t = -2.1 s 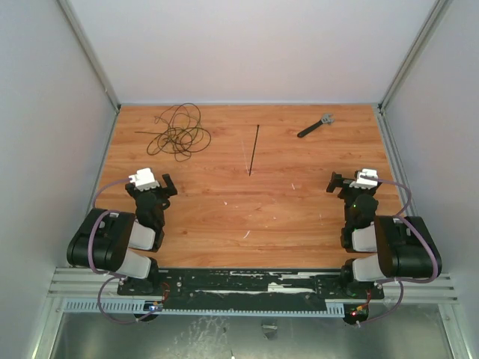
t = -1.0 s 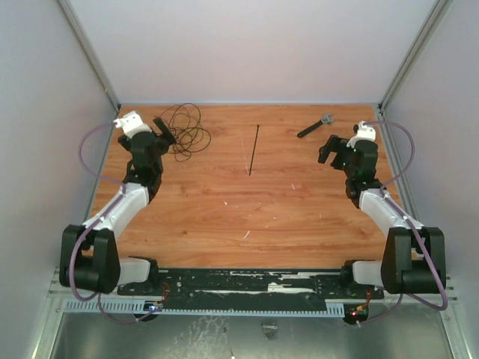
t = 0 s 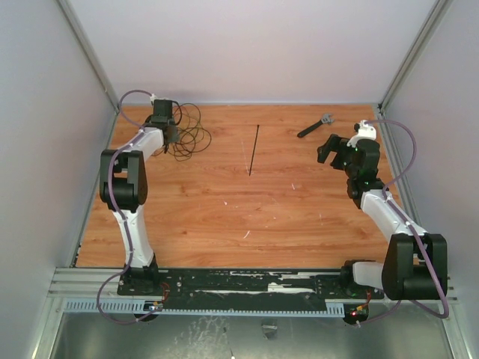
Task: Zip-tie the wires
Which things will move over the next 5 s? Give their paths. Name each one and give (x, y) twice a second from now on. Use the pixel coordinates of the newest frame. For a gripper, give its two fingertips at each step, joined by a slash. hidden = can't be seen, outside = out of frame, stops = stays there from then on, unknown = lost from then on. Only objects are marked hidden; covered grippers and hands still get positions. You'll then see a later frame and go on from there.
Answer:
single black wire: (177, 134) (179, 120) (179, 104) (180, 89) (181, 88) (181, 85) (173, 75) (173, 70) (183, 74) (212, 119) (241, 136)
tangled bundle of wires: (183, 135) (186, 134) (189, 134) (192, 133) (191, 134) (191, 134) (194, 133) stops
left gripper: (165, 143)/(177, 138) (162, 107)/(167, 107) (154, 66)/(158, 69) (147, 26)/(148, 32) (149, 26)/(151, 32) (146, 26)/(148, 33) (125, 28)/(127, 35) (111, 40)/(116, 47) (108, 62)/(114, 70) (134, 111)/(138, 116) (163, 124)/(168, 127)
right gripper: (320, 162)/(335, 167) (288, 153)/(304, 149) (251, 142)/(267, 129) (216, 132)/(231, 110) (203, 134)/(216, 117) (194, 130)/(204, 118) (193, 108)/(200, 102) (209, 79)/(214, 75) (236, 62)/(239, 58) (265, 125)/(268, 121) (294, 147)/(297, 143)

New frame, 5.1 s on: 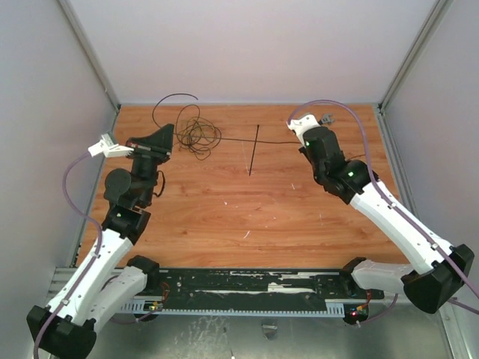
single black wire: (247, 138) (244, 146) (241, 153) (237, 160) (234, 168) (231, 175) (228, 182) (225, 190) (230, 189) (237, 189) (243, 188)
left gripper: (169, 125)/(174, 128) (168, 134)/(172, 137) (166, 142)/(171, 145) (165, 151)/(170, 154) (164, 160)/(169, 163) (162, 168)/(167, 171) (161, 177)/(166, 180) (159, 186)/(165, 189) (168, 184)/(173, 187) (176, 181)/(182, 185) (185, 179)/(191, 183)
right gripper: (300, 150)/(303, 145) (296, 151)/(299, 146) (291, 152)/(295, 148) (286, 153)/(292, 149) (282, 154)/(288, 151) (277, 155)/(284, 152) (273, 156)/(280, 153) (268, 157)/(276, 155) (275, 158)/(283, 155) (282, 158)/(289, 156) (289, 159)/(296, 156)

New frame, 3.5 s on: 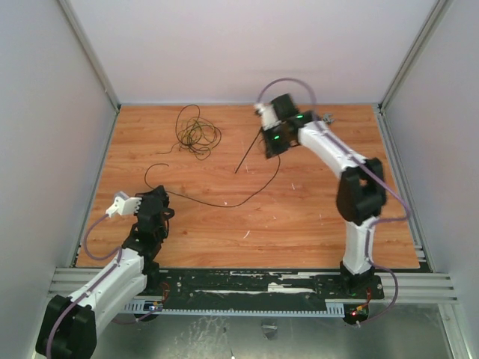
single black wire: (225, 190) (231, 189) (237, 189) (243, 188) (249, 187) (255, 186) (262, 186) (268, 185) (274, 184) (280, 184) (286, 183)
left gripper: (159, 186)/(165, 189) (168, 184)/(174, 187) (177, 181)/(182, 185) (185, 179)/(191, 183) (194, 176)/(200, 181) (202, 174)/(209, 179) (211, 172)/(218, 177) (220, 169)/(227, 175) (228, 167)/(235, 173) (237, 164)/(244, 171) (245, 162)/(253, 169)
right gripper: (268, 157)/(276, 155) (275, 158)/(283, 155) (282, 158)/(290, 156) (289, 159)/(296, 156) (296, 159)/(303, 156) (303, 160)/(310, 157) (310, 160)/(317, 157) (317, 161)/(323, 157) (324, 161)/(330, 158) (331, 162)/(337, 158) (338, 162)/(344, 158)

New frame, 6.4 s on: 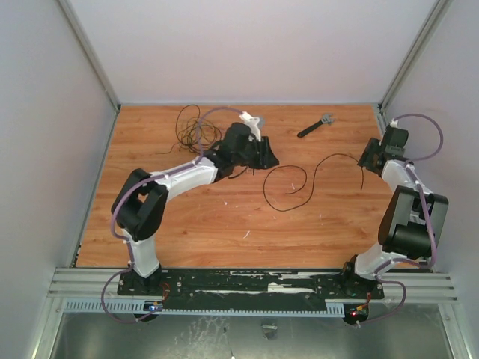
left gripper: (270, 155)/(278, 163) (287, 194)/(294, 184) (289, 197)/(297, 187) (291, 199)/(299, 189) (286, 190)/(295, 184) (272, 171)/(283, 177) (254, 149)/(270, 169) (243, 140)/(260, 165) (238, 140)/(255, 165) (236, 142)/(253, 166) (239, 144)/(256, 169)
right gripper: (358, 164)/(363, 159) (338, 156)/(347, 158) (341, 159)/(350, 161) (344, 163)/(353, 164) (346, 168)/(355, 170) (342, 166)/(351, 167) (335, 160)/(344, 162) (323, 162)/(332, 164) (308, 171)/(316, 171) (299, 176)/(307, 176) (298, 177)/(306, 176)

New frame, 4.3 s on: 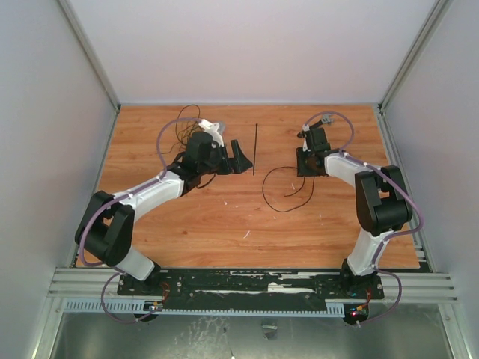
left gripper: (234, 141)/(252, 165) (238, 143)/(255, 168) (241, 146)/(258, 171) (244, 148)/(260, 174) (247, 151)/(263, 176) (251, 153)/(266, 179) (254, 156)/(269, 182) (257, 159)/(271, 185) (260, 161)/(274, 188) (264, 164)/(277, 190) (267, 166)/(280, 193)

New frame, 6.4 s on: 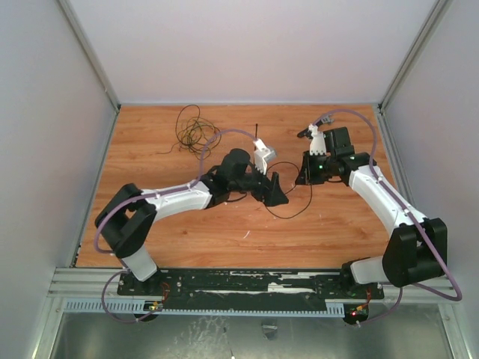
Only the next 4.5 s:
single black wire: (295, 185) (293, 184) (291, 183) (290, 181) (288, 180) (286, 178) (284, 177) (283, 175) stops
left gripper: (276, 174)/(287, 201) (263, 175)/(274, 199) (250, 177)/(260, 197) (237, 178)/(247, 195) (224, 180)/(233, 194) (211, 182)/(220, 192) (198, 183)/(206, 190) (185, 185)/(193, 188) (172, 187)/(179, 186) (165, 188)/(171, 185)
right gripper: (296, 183)/(302, 182) (306, 182)/(312, 181) (317, 181)/(323, 179) (328, 181)/(333, 178) (338, 180)/(343, 177) (349, 179)/(354, 176) (359, 178)/(364, 174) (370, 177)/(375, 173) (381, 176)/(385, 172) (387, 176)/(391, 171)

